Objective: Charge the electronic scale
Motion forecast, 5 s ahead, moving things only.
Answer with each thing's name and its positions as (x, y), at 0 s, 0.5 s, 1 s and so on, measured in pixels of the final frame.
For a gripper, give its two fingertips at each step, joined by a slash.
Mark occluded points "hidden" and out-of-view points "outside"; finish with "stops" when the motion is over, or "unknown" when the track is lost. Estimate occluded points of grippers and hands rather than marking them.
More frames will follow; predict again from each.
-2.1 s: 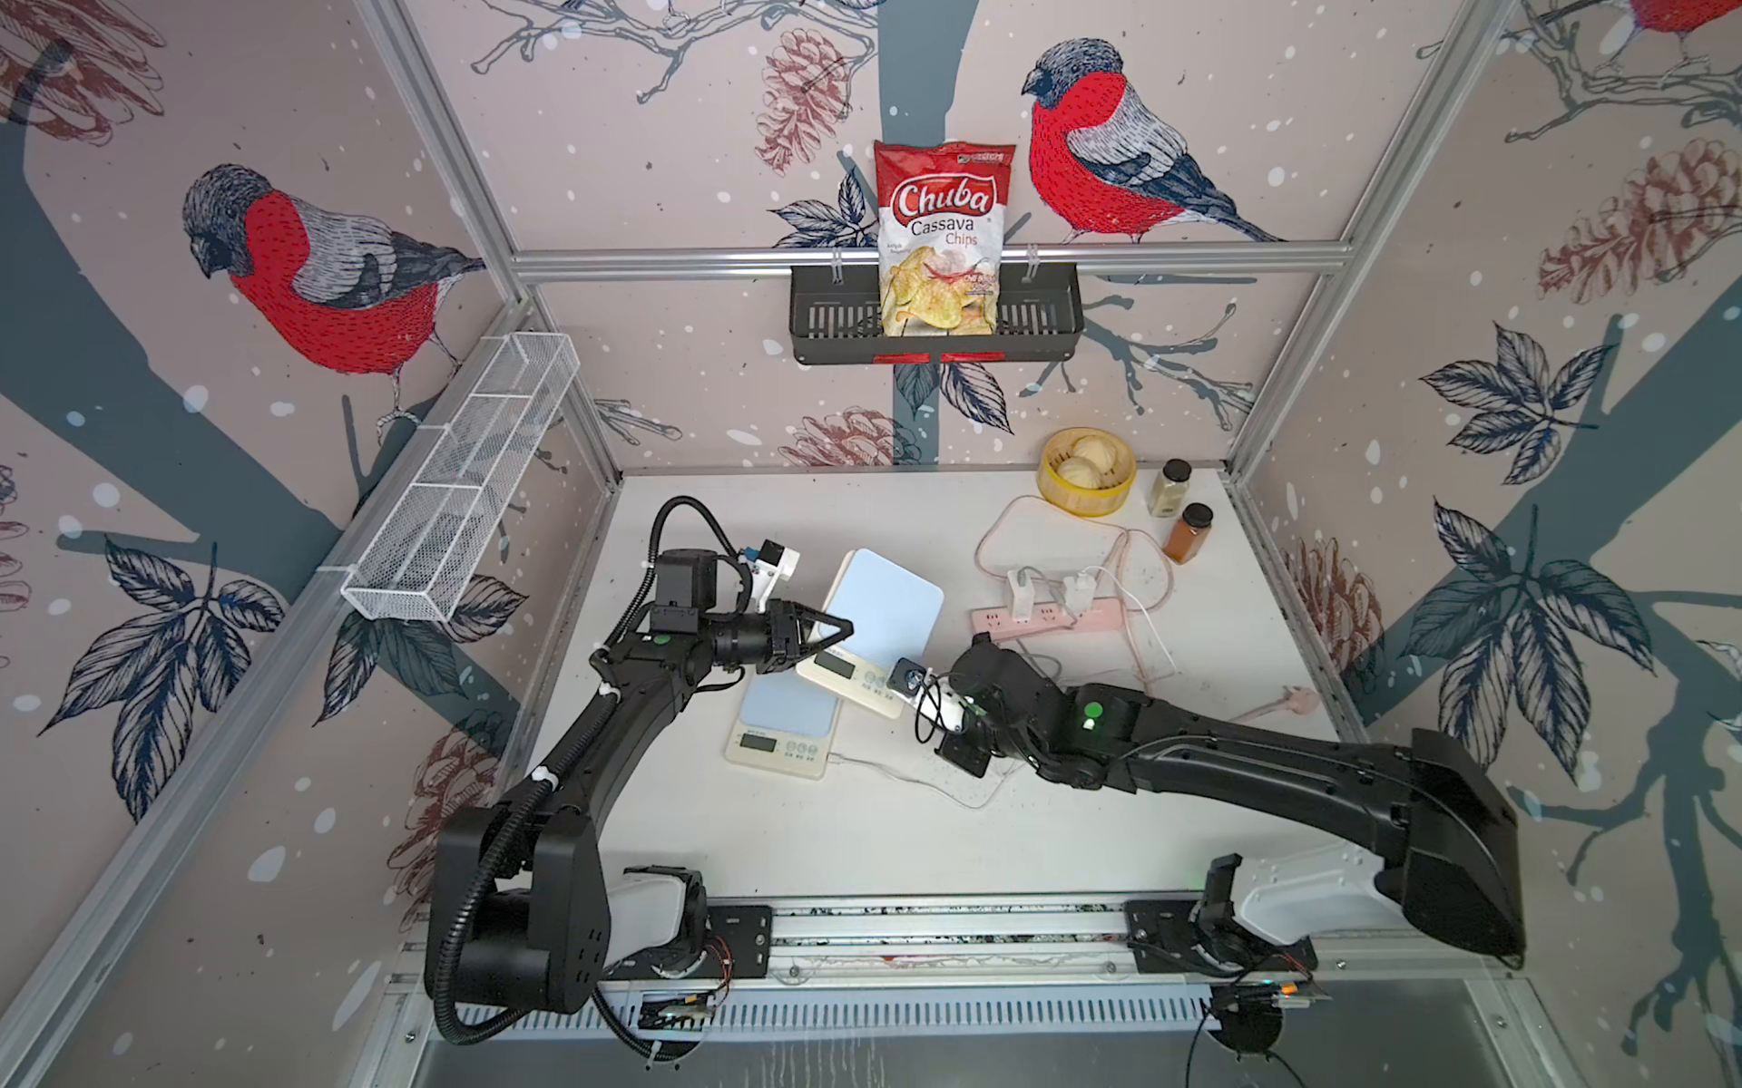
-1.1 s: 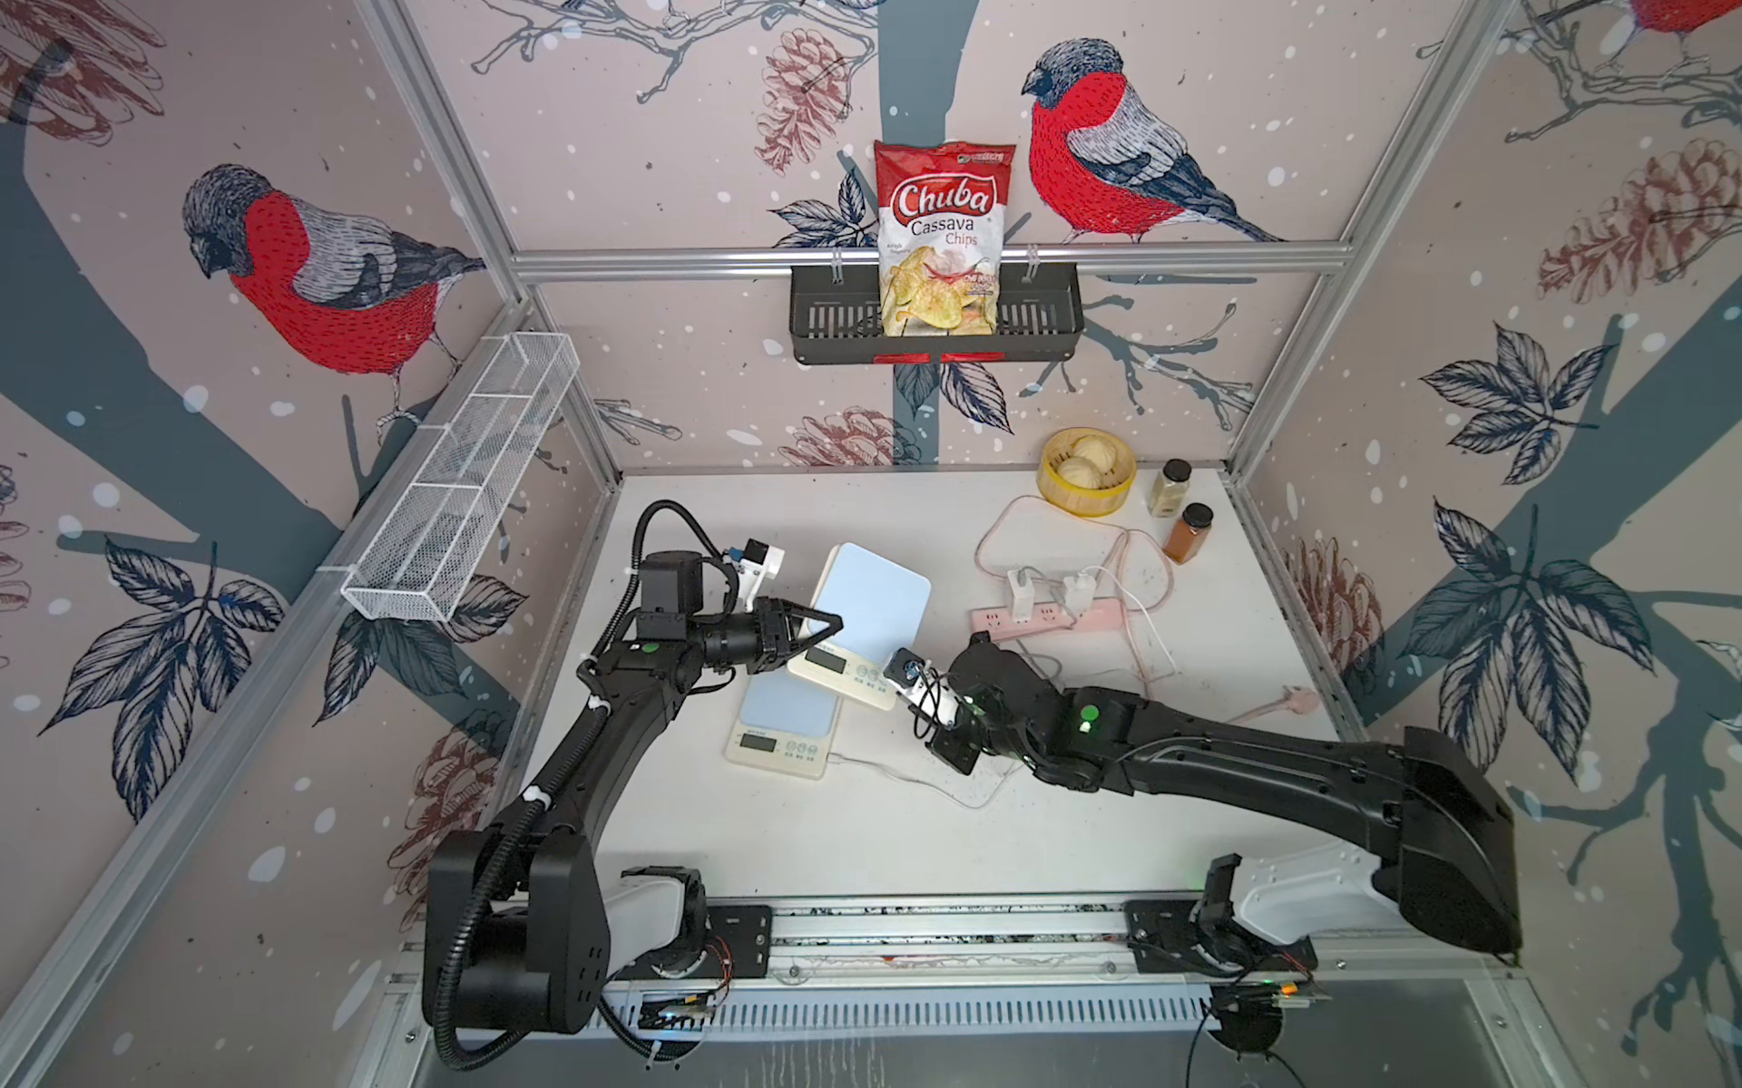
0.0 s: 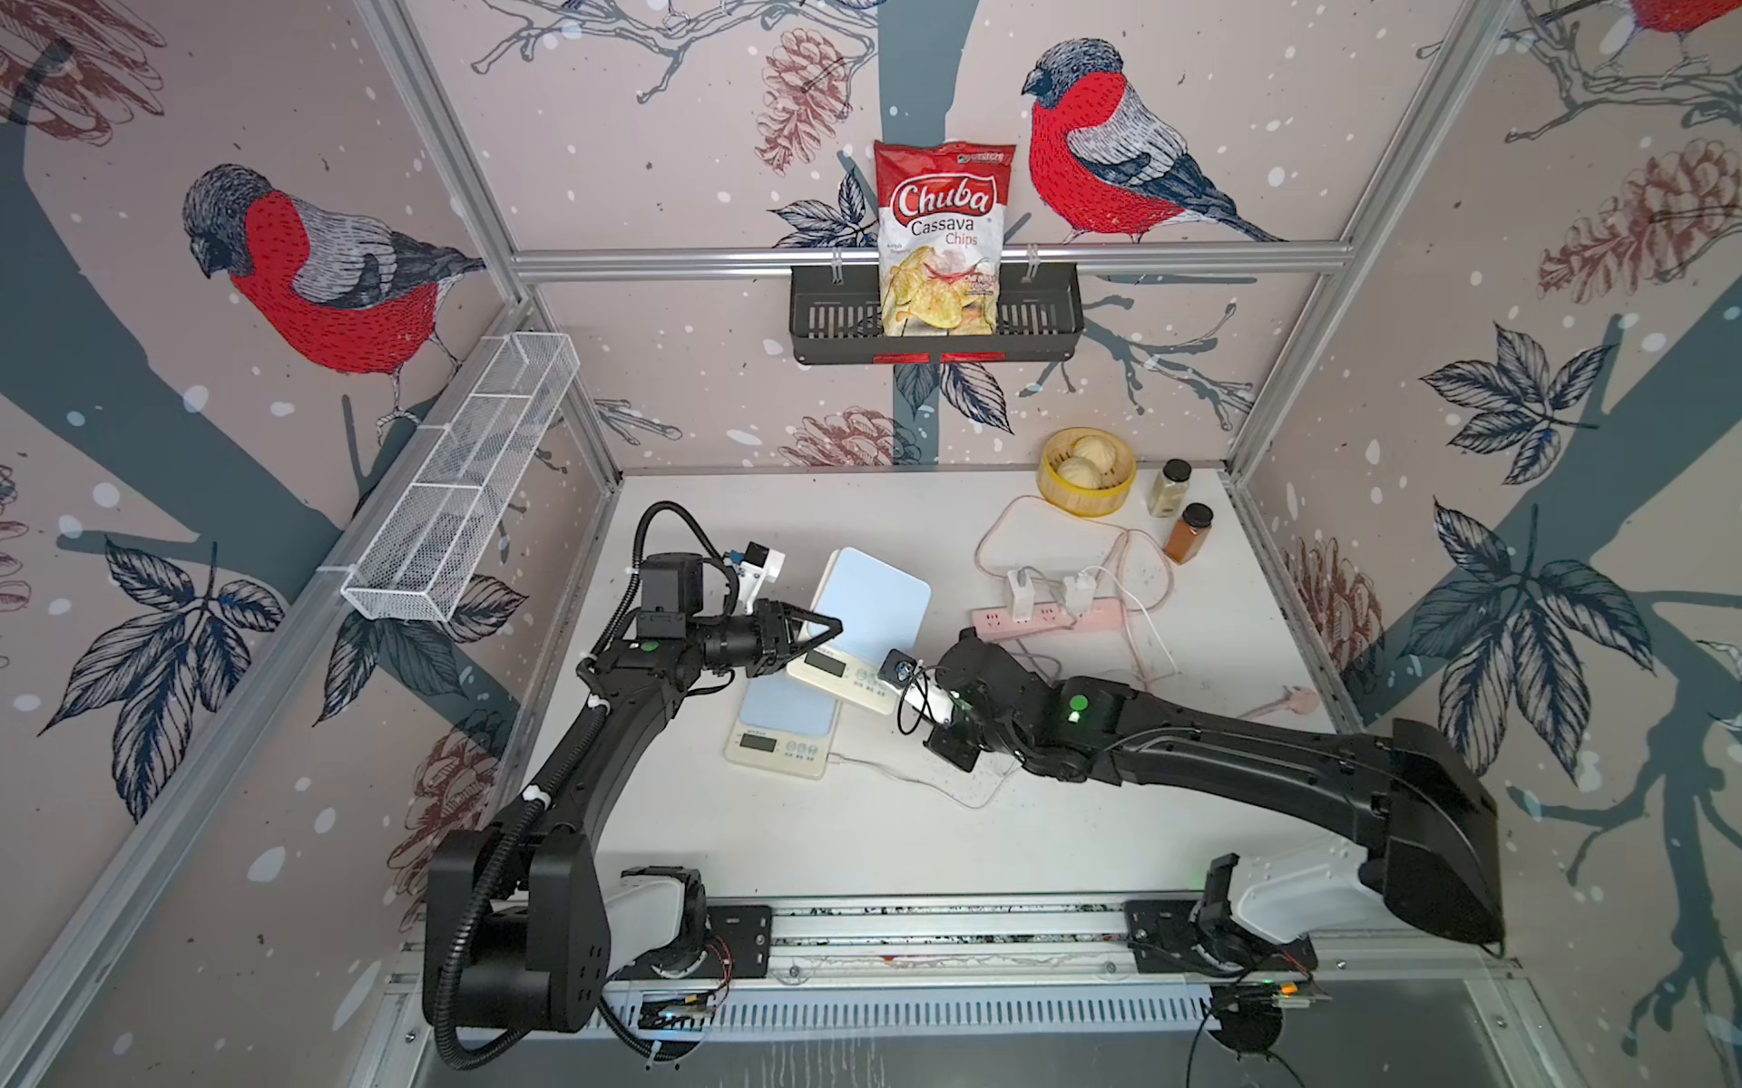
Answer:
cream electronic scale with blue top: (860, 631) (860, 634) (859, 636) (858, 638) (860, 642) (863, 642) (866, 636) (872, 641) (872, 644) (858, 590) (861, 568)
robot's left gripper: (833, 634)/(838, 628) (833, 634)/(838, 629) (833, 636)/(839, 630) (833, 637)/(838, 631) (834, 642)/(840, 637) (838, 643)/(844, 639) (840, 641)/(846, 636) (846, 646)/(853, 642) (844, 647)/(851, 642) (827, 588)/(835, 583) (839, 571)/(848, 566)
robot's right gripper: (917, 709)/(919, 704) (915, 715)/(916, 711) (917, 713)/(919, 708) (913, 717)/(915, 712) (912, 722)/(914, 718) (914, 724)/(915, 720) (914, 719)/(916, 715) (912, 726)/(914, 722) (912, 723)/(914, 719) (904, 684)/(953, 622) (1030, 604)/(1101, 588)

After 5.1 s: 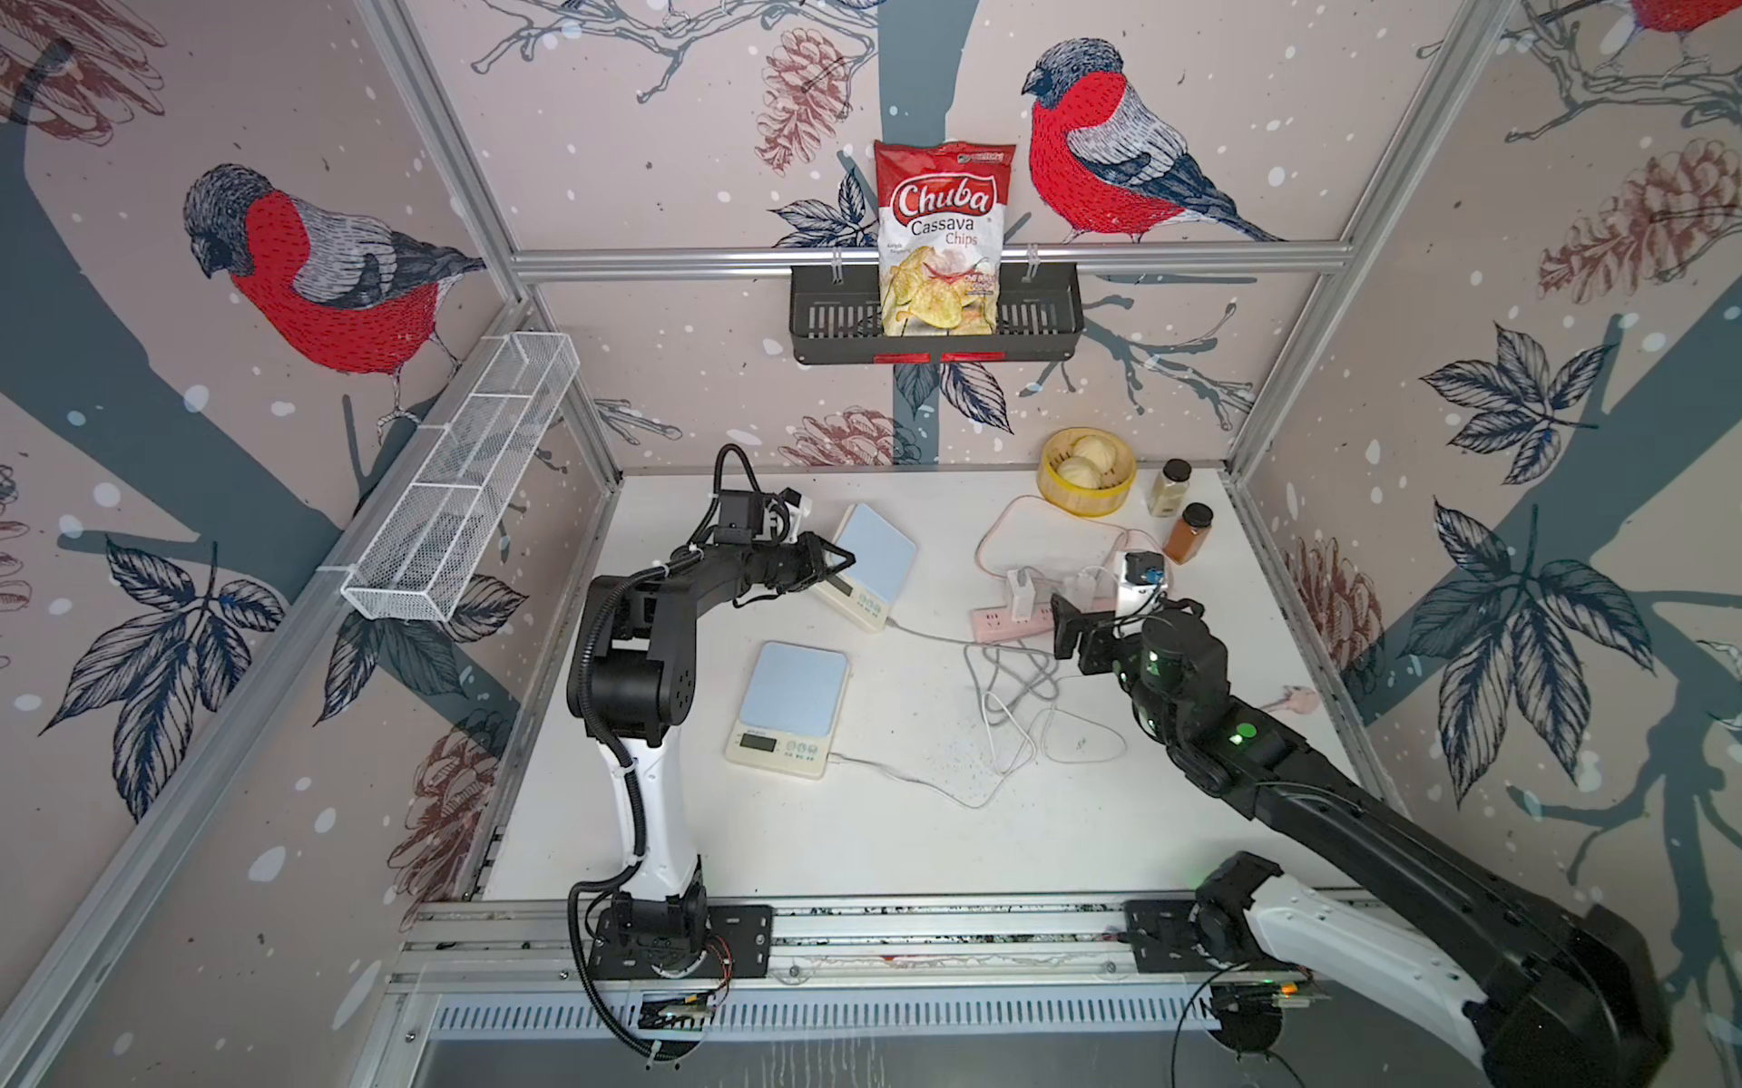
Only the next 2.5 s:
robot's left gripper: (841, 565)/(850, 560) (796, 554)/(842, 544) (731, 570)/(792, 576) (682, 625)/(748, 624) (676, 613)/(741, 609) (676, 613)/(741, 609)
robot's right gripper: (1054, 599)/(1125, 593) (1097, 613)/(1166, 622) (1196, 626)/(1264, 657) (1188, 619)/(1257, 645) (1179, 596)/(1246, 622) (1179, 598)/(1247, 625)

